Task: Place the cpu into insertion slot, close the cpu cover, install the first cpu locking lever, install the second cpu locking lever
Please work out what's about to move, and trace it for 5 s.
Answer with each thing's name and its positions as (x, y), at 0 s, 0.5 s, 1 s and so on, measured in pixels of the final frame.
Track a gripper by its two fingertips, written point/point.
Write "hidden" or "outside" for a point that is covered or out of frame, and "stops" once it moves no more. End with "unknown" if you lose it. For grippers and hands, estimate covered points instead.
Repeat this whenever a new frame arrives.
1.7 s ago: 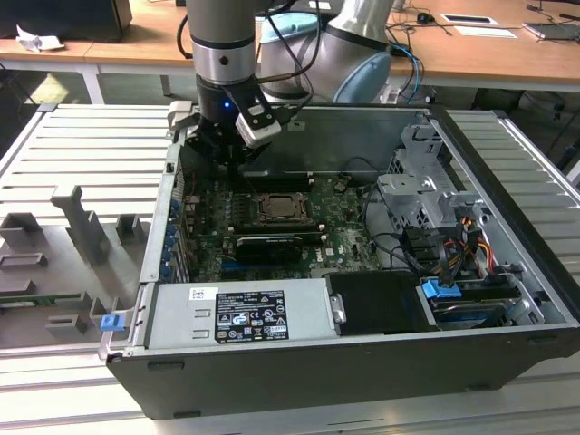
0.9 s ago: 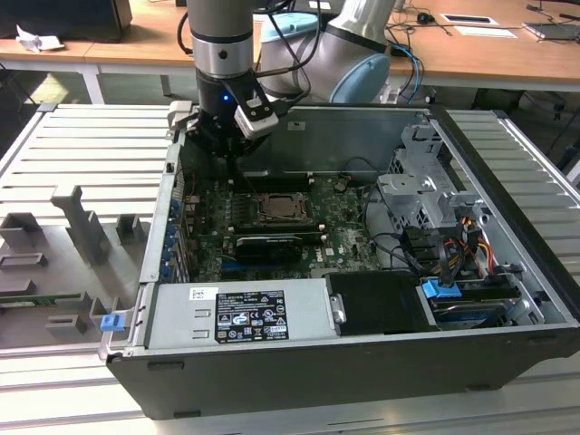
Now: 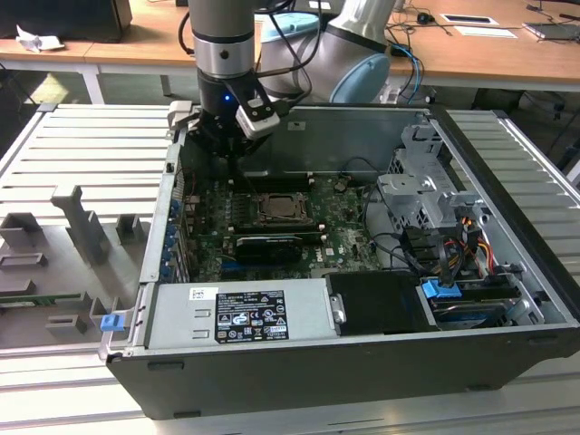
first metal CPU locking lever: (249, 184) (250, 183) (251, 183) (253, 183) (255, 182) (257, 181) (259, 181) (262, 181) (269, 182) stops
gripper: (233, 177)/(232, 177) (234, 177)/(234, 177) (236, 177)/(235, 177) (241, 177)/(241, 177) (246, 177)/(246, 177) (251, 177)/(250, 177) (253, 177)/(253, 177) (257, 177)/(256, 177) (262, 177)/(261, 177) (268, 177)/(268, 177) (271, 174)/(271, 174)

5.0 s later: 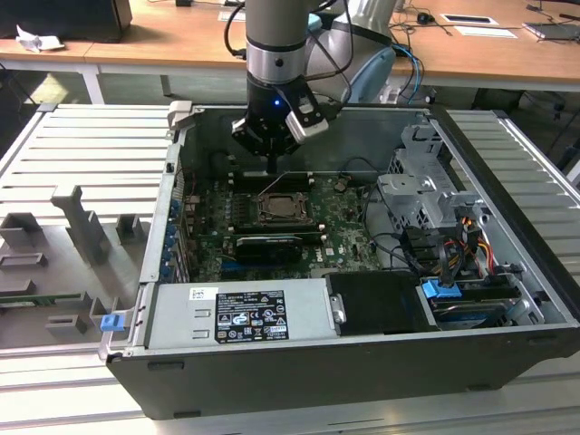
first metal CPU locking lever: (273, 183) (273, 183) (273, 183) (273, 184) (275, 187) (277, 189) stops
gripper: (271, 174)/(271, 174) (273, 177)/(273, 177) (274, 178)/(274, 178) (276, 179)/(276, 179) (282, 182)/(281, 182) (286, 186)/(286, 186) (288, 189)/(288, 189) (289, 191)/(289, 191) stops

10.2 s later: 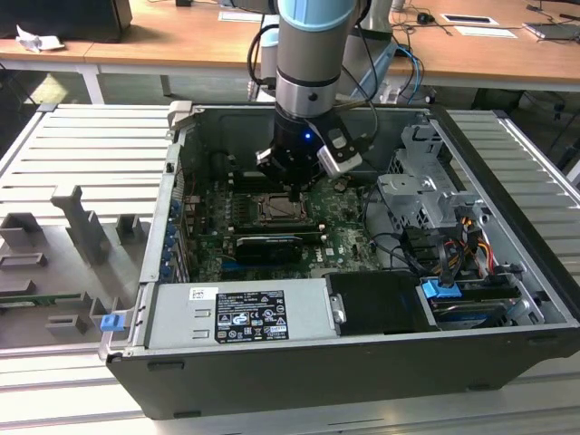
gripper: (294, 202)/(294, 202) (295, 207)/(294, 207) (295, 207)/(295, 207) (295, 209)/(295, 209) (296, 213)/(296, 213) (294, 216)/(294, 216) (288, 216)/(287, 216) (279, 216)/(278, 216) (273, 218)/(273, 218) (270, 222)/(270, 222) (266, 223)/(265, 223)

